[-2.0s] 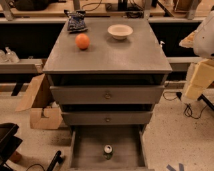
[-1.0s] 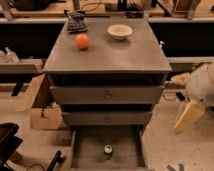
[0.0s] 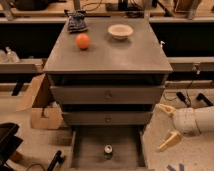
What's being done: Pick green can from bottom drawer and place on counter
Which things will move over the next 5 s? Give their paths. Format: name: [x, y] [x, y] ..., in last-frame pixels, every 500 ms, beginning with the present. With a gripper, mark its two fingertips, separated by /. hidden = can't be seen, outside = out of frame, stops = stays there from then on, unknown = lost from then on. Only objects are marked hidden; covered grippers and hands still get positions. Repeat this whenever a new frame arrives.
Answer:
robot gripper: [156, 105]/[157, 150] [154, 109]/[153, 152] [144, 120]/[138, 159] [139, 125]/[133, 161] [134, 130]/[128, 163] [131, 129]/[126, 162] [123, 130]/[119, 161] [117, 130]/[115, 160] [111, 132]/[110, 160] [105, 139]/[105, 160] [101, 145]/[101, 159]

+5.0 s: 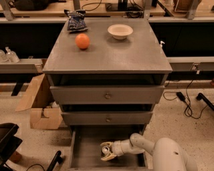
green can: [106, 153] [110, 151] [118, 146] [128, 137] [138, 127] [137, 127] [137, 128] [142, 117] [147, 94] [149, 70] [145, 49]
robot gripper: [101, 145]/[101, 159] [105, 144]/[105, 156] [113, 138]/[114, 149] [122, 128]/[123, 139] [131, 118]/[132, 128] [131, 118]/[132, 128] [131, 119]/[132, 128] [135, 107]/[136, 118] [140, 82]/[140, 94] [142, 57]/[141, 69] [140, 35]/[136, 47]

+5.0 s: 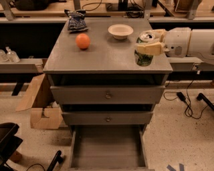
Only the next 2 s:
green can: [145, 49] [140, 41] [137, 40] [136, 43] [136, 43]
robot gripper: [140, 35]/[136, 47] [136, 28]/[130, 38] [133, 28]/[128, 36] [132, 32]/[128, 39] [132, 32]/[127, 39]

